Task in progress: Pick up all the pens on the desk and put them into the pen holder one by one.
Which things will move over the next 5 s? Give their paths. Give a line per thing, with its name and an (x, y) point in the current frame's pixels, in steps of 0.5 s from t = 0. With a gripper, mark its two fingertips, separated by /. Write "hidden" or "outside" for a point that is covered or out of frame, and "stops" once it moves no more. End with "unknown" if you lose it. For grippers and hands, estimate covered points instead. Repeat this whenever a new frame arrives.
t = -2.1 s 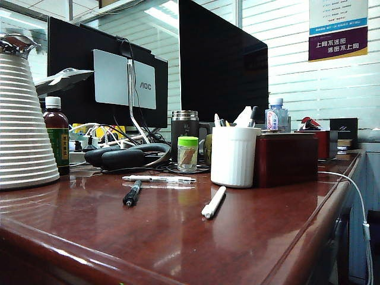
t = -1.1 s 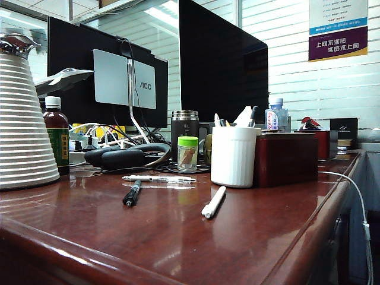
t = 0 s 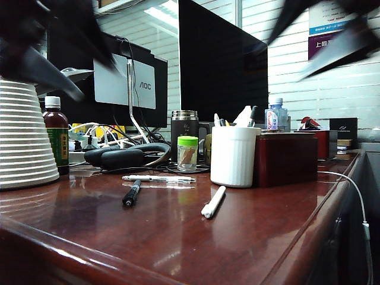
white stylus pen: (214, 202) (214, 202) (214, 202) (214, 202) (212, 201) (212, 172) (223, 81) (227, 61) (225, 105) (210, 166) (202, 167)
robot's left gripper: (76, 88)/(116, 68) (65, 128)/(112, 119) (62, 131)/(109, 122) (62, 131)/(109, 122) (62, 131)/(109, 122) (60, 130)/(107, 123) (58, 129)/(105, 123) (114, 113)/(155, 97) (120, 130)/(161, 116) (120, 130)/(162, 116) (114, 138)/(158, 122)
robot's right gripper: (269, 45)/(306, 74) (209, 125)/(251, 147) (213, 182)/(257, 194) (198, 190)/(238, 197) (219, 199)/(224, 199) (194, 167)/(196, 168) (207, 18)/(209, 19) (225, 74)/(227, 75) (222, 100)/(224, 100) (217, 88)/(231, 91) (230, 22)/(245, 28)

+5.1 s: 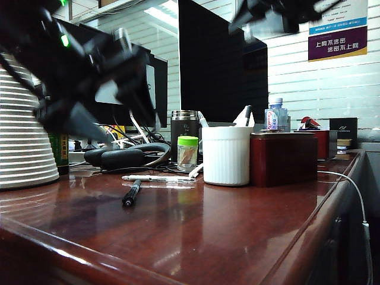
black pen: (132, 193) (132, 193) (132, 193) (134, 193) (132, 193) (155, 155) (198, 83) (208, 66) (217, 86) (222, 106) (220, 136)
robot's left gripper: (114, 145)/(159, 129) (130, 185)/(177, 168) (108, 193)/(159, 184) (139, 186)/(141, 185) (128, 197)/(162, 191) (160, 194)/(165, 192) (202, 78)/(205, 75) (214, 54)/(216, 52) (217, 78)/(219, 76) (235, 89)/(238, 87) (226, 86)/(238, 78)
robot's right gripper: (230, 28)/(245, 35) (242, 26)/(257, 35) (243, 28)/(258, 36) (244, 22)/(259, 30) (244, 21)/(259, 30) (244, 22)/(259, 30) (254, 20)/(270, 26) (278, 25)/(293, 29) (281, 30)/(296, 33) (282, 34)/(298, 37) (283, 35)/(298, 38)

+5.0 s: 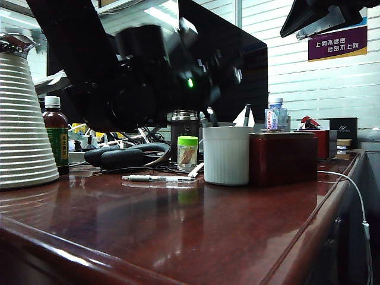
white stylus pen: (201, 167) (201, 167) (201, 167) (198, 166) (191, 166) stops
black pen: (220, 137) (223, 137) (223, 137) (223, 137) (223, 137) (223, 137) (223, 137) (223, 137) (223, 137) (226, 137) (229, 138)
white and clear click pen: (159, 179) (159, 179) (159, 179) (159, 178) (160, 162) (169, 102) (201, 41) (218, 67) (231, 87) (242, 114) (246, 123)
robot's left gripper: (226, 86)/(238, 78) (207, 36)/(230, 22) (137, 127)/(154, 131) (145, 170)/(159, 181) (153, 180)/(155, 181) (159, 105)/(161, 105) (202, 45)/(204, 42) (218, 73)/(221, 71) (230, 88)/(232, 85) (232, 115)/(241, 109) (233, 89)/(245, 82)
robot's right gripper: (283, 35)/(298, 38) (280, 27)/(296, 29) (280, 25)/(295, 28) (281, 26)/(296, 28) (284, 29)/(299, 31) (281, 26)/(296, 28) (280, 22)/(295, 24) (283, 23)/(298, 25) (295, 30)/(310, 31) stops

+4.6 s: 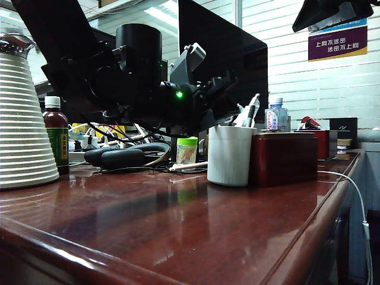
white stylus pen: (191, 166) (191, 166) (191, 166) (191, 166) (191, 166) (191, 160) (192, 134) (205, 84) (238, 39) (246, 36) hidden
robot's left gripper: (232, 116)/(243, 110) (231, 50)/(242, 41) (169, 77)/(191, 68) (166, 150)/(187, 147) (167, 166)/(187, 168) (181, 168)/(185, 169) (184, 119)/(187, 119) (186, 79)/(189, 78) (221, 42)/(224, 38) (237, 21)/(240, 17) outside
robot's right gripper: (295, 29)/(310, 30) (295, 29)/(310, 30) (292, 21)/(307, 22) (287, 35)/(302, 35) (286, 45)/(300, 45) (286, 46)/(300, 46) (285, 44)/(300, 44) (271, 25)/(285, 31) (248, 35)/(265, 49) (277, 12)/(289, 33) outside/(304, 5)

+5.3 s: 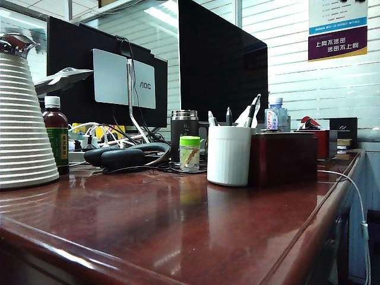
white stylus pen: hidden hidden hidden hidden hidden (304, 1) (297, 9) (257, 42) (237, 79) (233, 95) (232, 107)
robot's left gripper: outside outside outside outside outside (271, 19)/outside (224, 13)/outside outside outside (75, 11)/outside (145, 96)/(180, 81)
robot's right gripper: outside outside outside outside outside outside outside (245, 21)/(246, 22) (222, 64)/(223, 65) (216, 81)/(218, 81) (216, 97)/(217, 97)

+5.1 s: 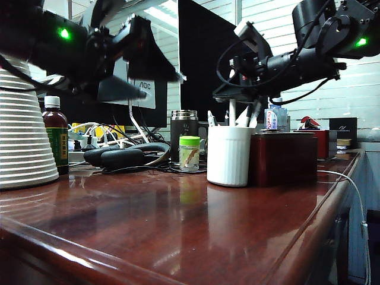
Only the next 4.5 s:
white stylus pen: (232, 109) (226, 112) (216, 116) (210, 119) stops
robot's left gripper: (146, 94)/(181, 78) (149, 85)/(183, 68) (149, 83)/(183, 66) (144, 42)/(176, 17) outside outside outside (6, 112)/(8, 111) outside outside
robot's right gripper: (215, 97)/(216, 97) (207, 93)/(216, 98) (207, 85)/(217, 90) (216, 22)/(226, 30) outside outside outside outside outside outside

